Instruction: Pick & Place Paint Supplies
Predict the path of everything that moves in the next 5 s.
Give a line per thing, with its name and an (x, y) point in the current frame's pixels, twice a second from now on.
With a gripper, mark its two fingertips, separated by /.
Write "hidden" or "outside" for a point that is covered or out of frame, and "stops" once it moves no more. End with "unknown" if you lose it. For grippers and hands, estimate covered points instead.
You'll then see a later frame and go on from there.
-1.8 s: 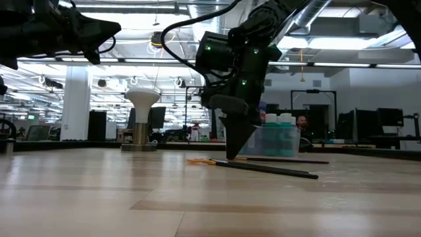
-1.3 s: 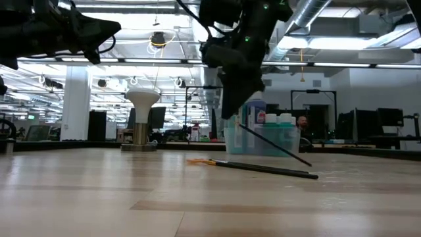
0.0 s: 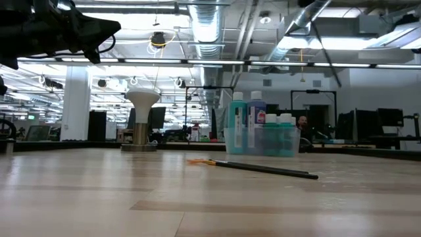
thin black paintbrush: (323, 47) (397, 17) hidden hidden hidden hidden hidden hidden hidden hidden hidden
orange-bristled paintbrush: (253, 169) (253, 169) (253, 169) (253, 169) (253, 169) (253, 169) (253, 169) (254, 169) (255, 169) (239, 169) (247, 167)
right gripper: (301, 7)/(303, 6) outside outside outside outside outside outside (190, 122)/(206, 126) (187, 155)/(203, 154) (197, 161)/(200, 160) (201, 142)/(206, 142)

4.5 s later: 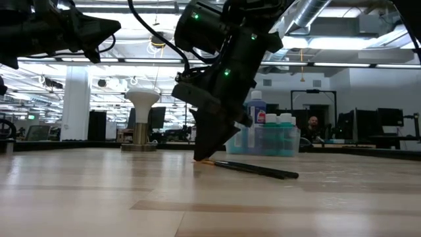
orange-bristled paintbrush: (239, 169) (247, 167) (253, 90) hidden hidden hidden hidden hidden (414, 180) stops
black brush with silver ferrule: (257, 168) (264, 169) (272, 168) (271, 168) (263, 169) (259, 170) (259, 170) (259, 170) (259, 170) (259, 170) (253, 171)
right gripper: (197, 161)/(200, 160) (201, 142)/(206, 142) (219, 66)/(223, 65) outside outside outside outside outside outside outside outside

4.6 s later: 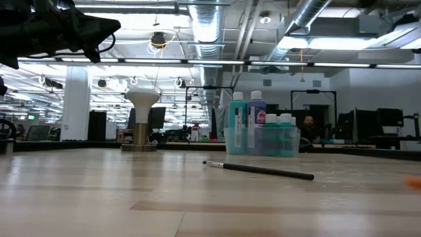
orange-bristled paintbrush: (416, 182) (415, 183) (415, 183) (414, 183) (406, 173) (390, 92) (394, 26) (410, 27) hidden hidden hidden
black brush with silver ferrule: (259, 170) (252, 171) (246, 172) (239, 174) (228, 176) (210, 180) (184, 186) (143, 196) (86, 212) hidden hidden
right gripper: outside outside outside (399, 178)/(410, 178) (373, 169)/(380, 168) (342, 83)/(347, 83) (353, 18)/(358, 17) (389, 23)/(393, 22) outside (243, 21)/(251, 20) (87, 70)/(94, 70)

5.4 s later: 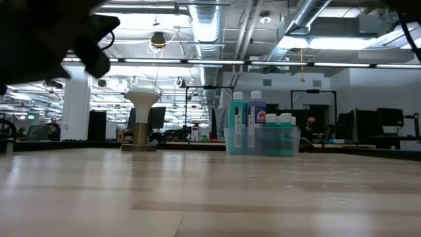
black brush with silver ferrule: hidden hidden hidden hidden hidden hidden (101, 203) (131, 189) (161, 174) (181, 165) (187, 164)
right gripper: (0, 99)/(0, 101) (0, 91)/(0, 94) (0, 90)/(0, 94) (0, 114)/(0, 117) (0, 151)/(0, 153) (0, 195)/(1, 194) (12, 201)/(16, 199) (42, 178)/(48, 177) (73, 154)/(81, 155) (99, 145)/(107, 147) (118, 159)/(125, 159)

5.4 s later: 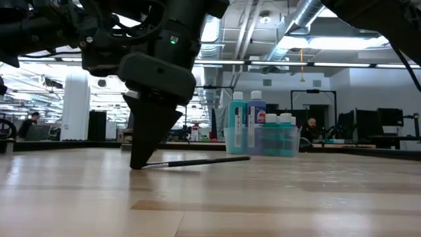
black brush with silver ferrule: (191, 163) (190, 58) hidden hidden hidden hidden hidden hidden hidden hidden hidden
right gripper: (134, 169)/(139, 168) (140, 52)/(145, 51) outside outside outside outside outside outside outside (362, 5)/(369, 8) (379, 9)/(384, 11)

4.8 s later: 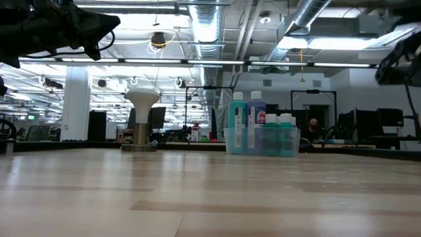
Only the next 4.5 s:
right gripper: (382, 11)/(387, 14) (375, 5)/(379, 6) (369, 3)/(372, 3) (363, 19)/(366, 17) (358, 36)/(359, 32) stops

